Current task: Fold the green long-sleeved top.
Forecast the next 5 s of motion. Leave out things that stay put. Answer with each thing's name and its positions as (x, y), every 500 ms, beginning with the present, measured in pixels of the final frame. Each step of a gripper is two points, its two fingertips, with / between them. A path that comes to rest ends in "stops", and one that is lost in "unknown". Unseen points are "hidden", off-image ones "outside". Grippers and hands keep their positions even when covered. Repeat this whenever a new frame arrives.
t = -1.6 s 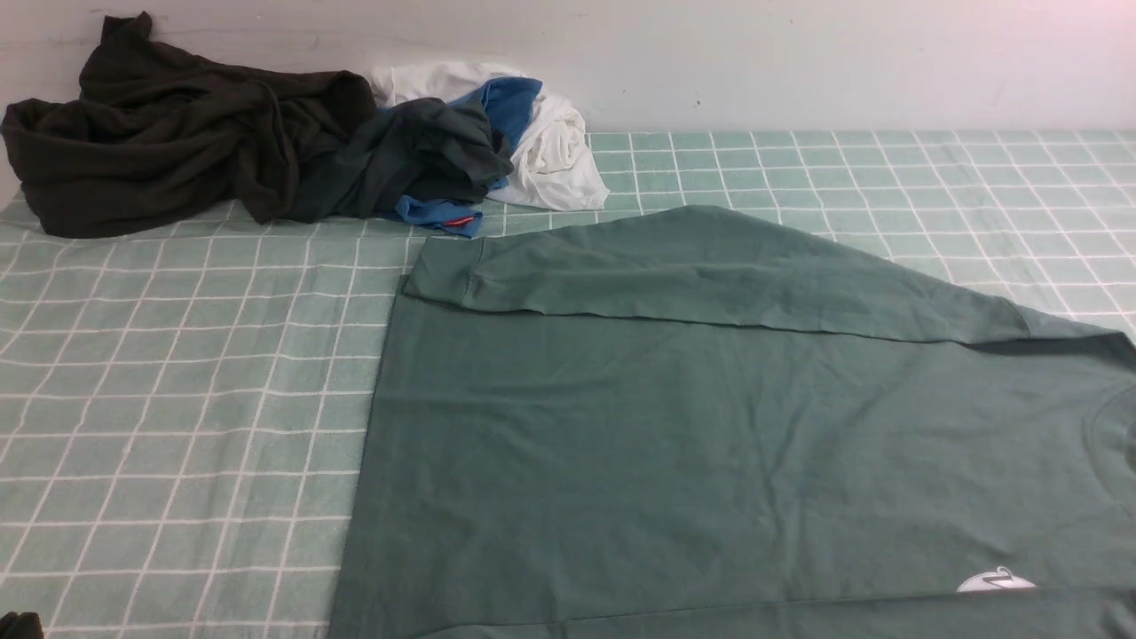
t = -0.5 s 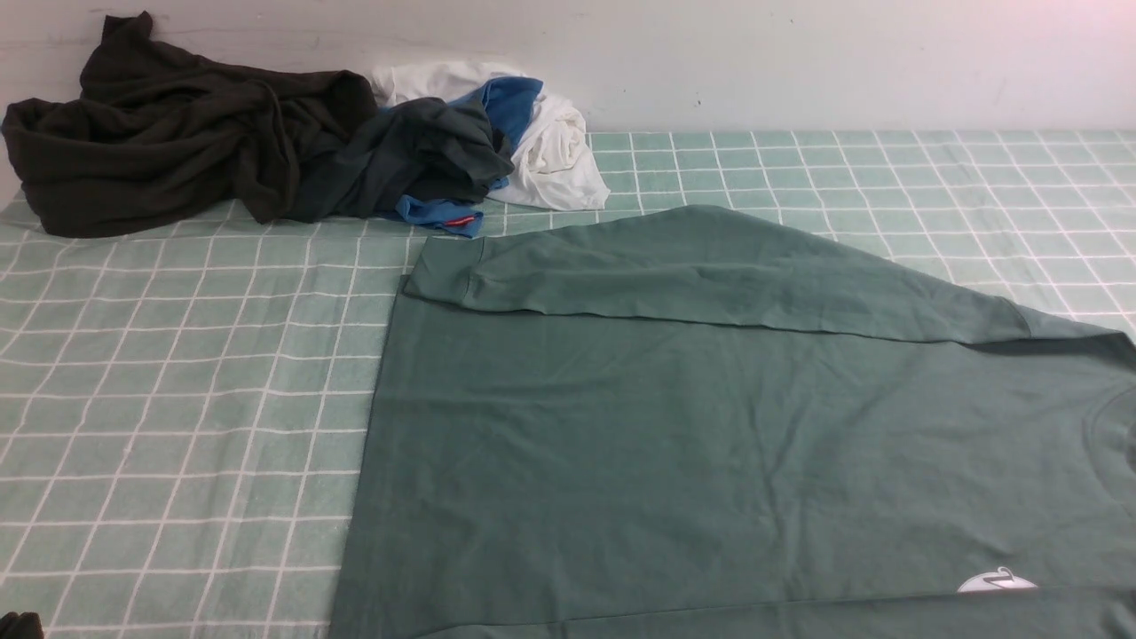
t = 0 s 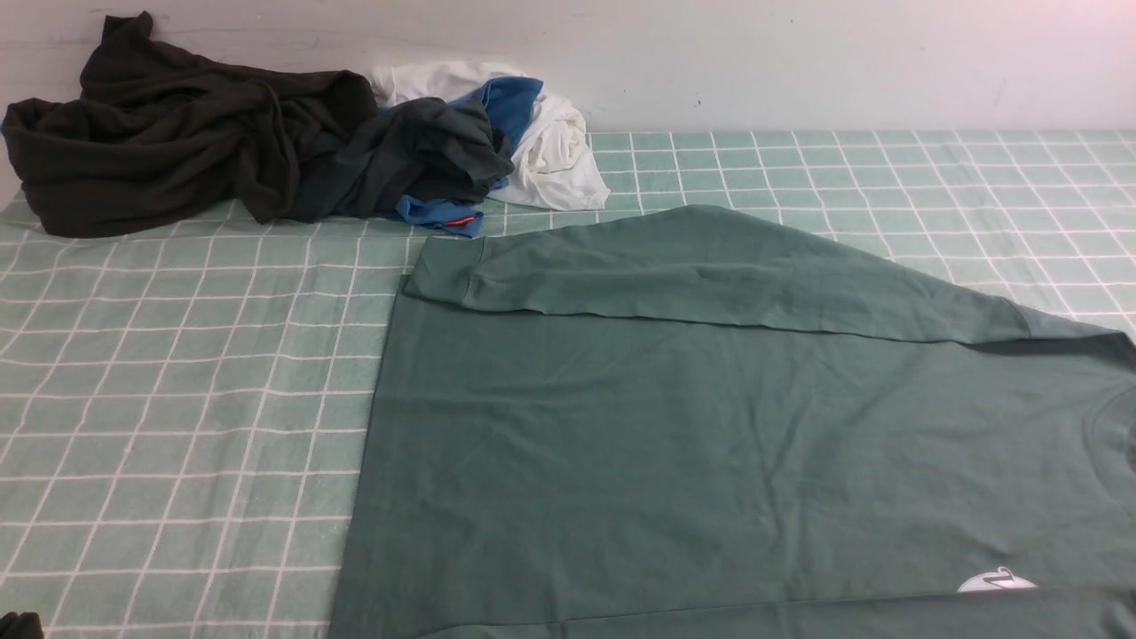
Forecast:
robot's left gripper: (31, 637)/(31, 637) (51, 637)/(51, 637) (133, 622)/(133, 622) (117, 550)/(117, 550) (138, 625)/(141, 627) outside outside outside (365, 522)/(368, 524) (441, 274)/(444, 276) (402, 370)/(406, 372)
robot's right gripper: outside outside outside outside (1107, 559)/(1107, 559) (1048, 615)/(1048, 615) (1042, 602)/(1042, 602) (1041, 601)/(1041, 601) (1034, 569)/(1034, 569) (1075, 534)/(1075, 534) (1081, 533)/(1081, 533)

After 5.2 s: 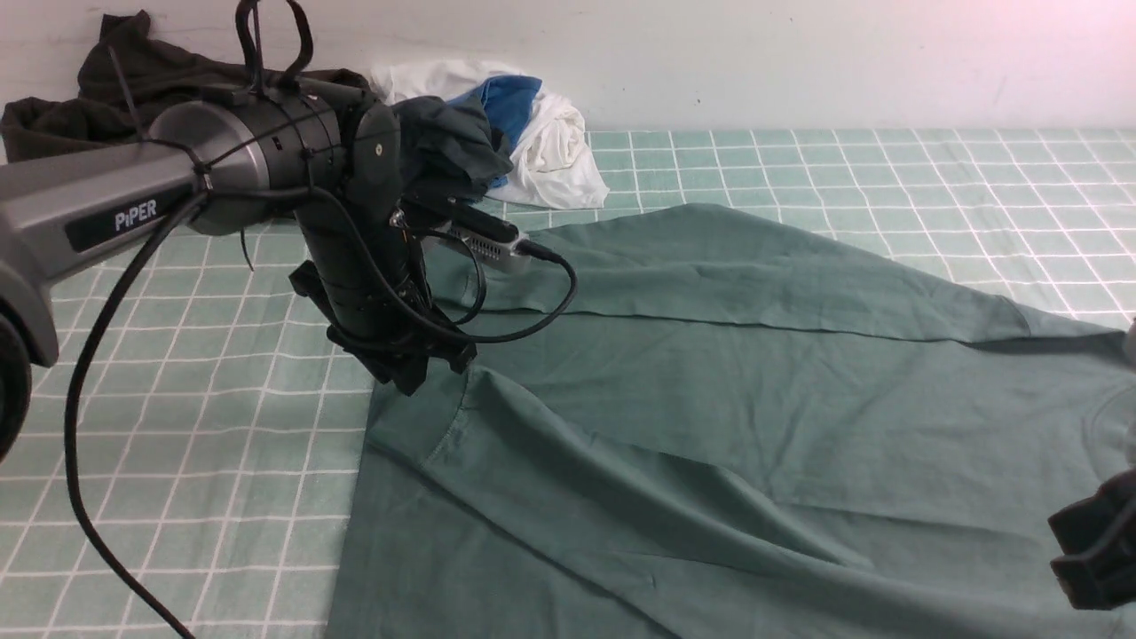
green long-sleeved top: (731, 458) (731, 458) (731, 458) (731, 458) (731, 458) (731, 464) (728, 479) stops
robot's left gripper: (396, 376)/(413, 386) (395, 269)/(438, 278) (414, 250)/(454, 259) (432, 265)/(454, 269) (444, 239)/(445, 239) (426, 214)/(427, 214) (371, 478)/(373, 478) outside outside outside outside
robot's right gripper: (1072, 533)/(1072, 533) (1002, 385)/(1002, 385) (987, 391)/(987, 391) (995, 388)/(995, 388) (997, 385)/(997, 385) (993, 370)/(993, 370) (1022, 337)/(1022, 337) (1003, 503)/(1003, 503) (1063, 578)/(1063, 578) (1076, 583)/(1076, 583) (1078, 581)/(1078, 581)

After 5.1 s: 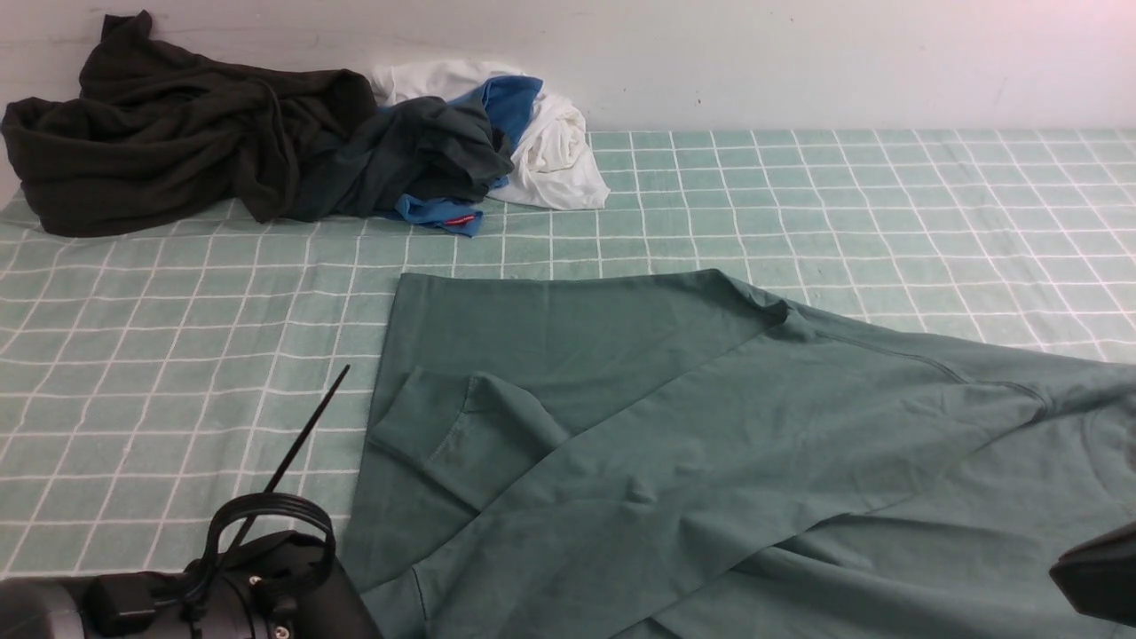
green long-sleeved top: (728, 486) (716, 491) (696, 501) (696, 501) (696, 501) (696, 501) (688, 464) (682, 426) (678, 401) stops
robot's left gripper: outside outside outside outside outside outside (256, 375)/(258, 377) (308, 287)/(310, 289) (334, 290)/(343, 298) (290, 250)/(335, 277) (349, 303)/(352, 305)
robot's right gripper: (1077, 581)/(1077, 581) (1077, 581)/(1078, 581) outside outside outside (1000, 624)/(999, 620) (948, 359)/(949, 356) (880, 312)/(881, 310) (848, 307)/(852, 300) (817, 277)/(843, 262) (734, 303)/(758, 294)

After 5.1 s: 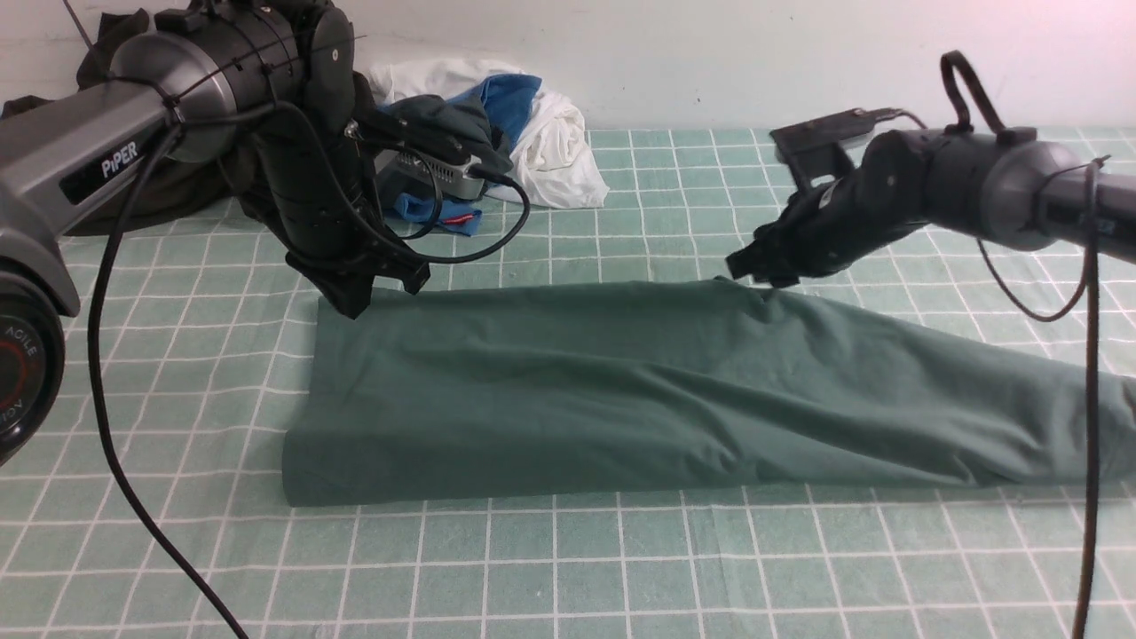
green long-sleeved top: (678, 396) (678, 396) (678, 399) (684, 397) (682, 399) (696, 393) (767, 360) (614, 390) (609, 401) stops
robot's left gripper: (357, 308)/(357, 308) (388, 433)/(388, 433) (351, 486)/(351, 486) (351, 486)/(351, 486) (351, 487)/(351, 487) (334, 474)/(334, 474) (242, 323)/(242, 323) (98, 350)/(98, 350) (34, 502)/(34, 502) outside outside
robot's right gripper: (760, 273)/(785, 266) (916, 242)/(947, 233) (1046, 408)/(1082, 403) outside (1096, 426)/outside outside (1065, 126)/(1074, 125) (522, 300)/(529, 297) (439, 321)/(485, 305) (514, 463)/(559, 429) (508, 292)/(565, 251)

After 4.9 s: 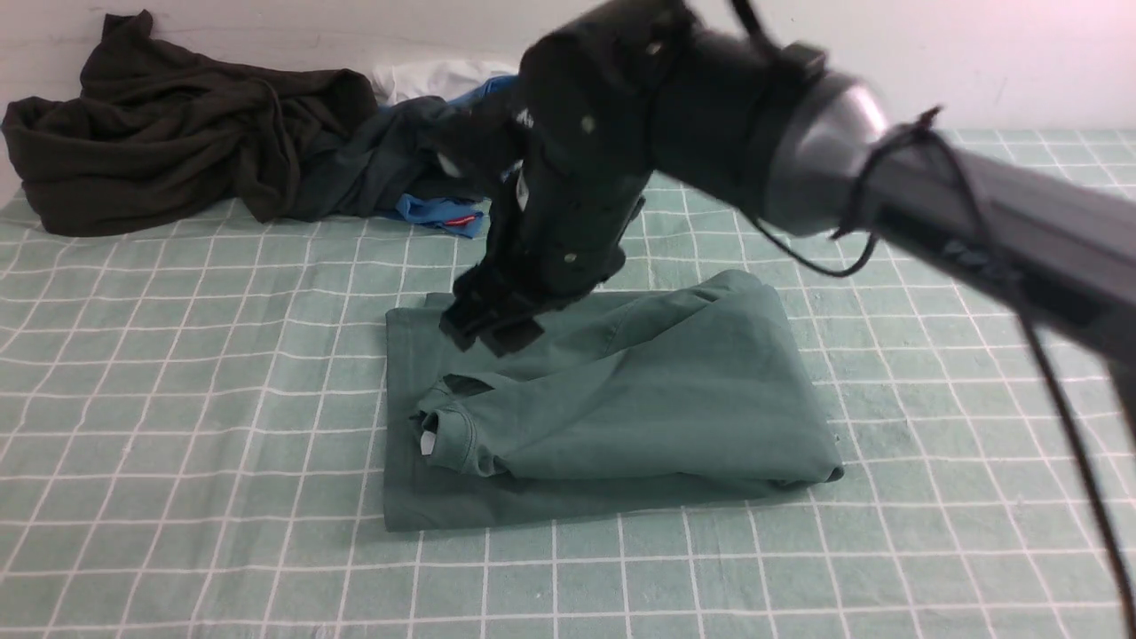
robot's left gripper: outside outside outside outside outside outside outside outside outside outside (2, 587)/(2, 587)
robot's right gripper: (493, 344)/(545, 305) (680, 280)/(743, 231) (999, 368)/(1000, 367) (1018, 361)/(1018, 361) (1121, 394)/(1121, 394) outside outside stops

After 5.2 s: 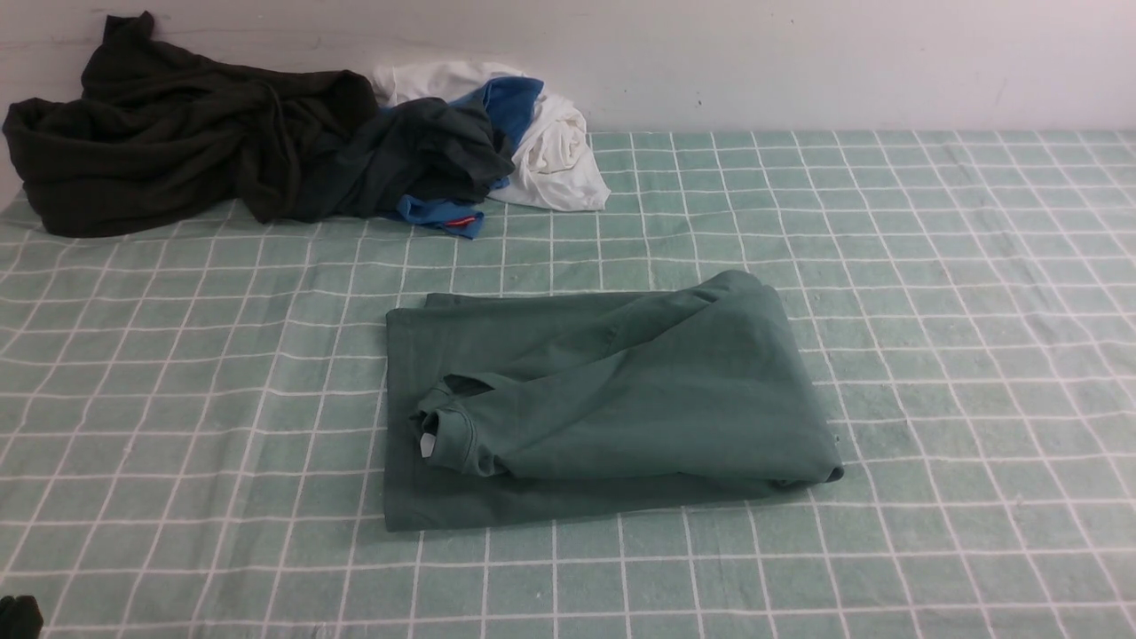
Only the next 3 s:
robot's left gripper: (27, 616)/(27, 616) (41, 637)/(42, 637) stops

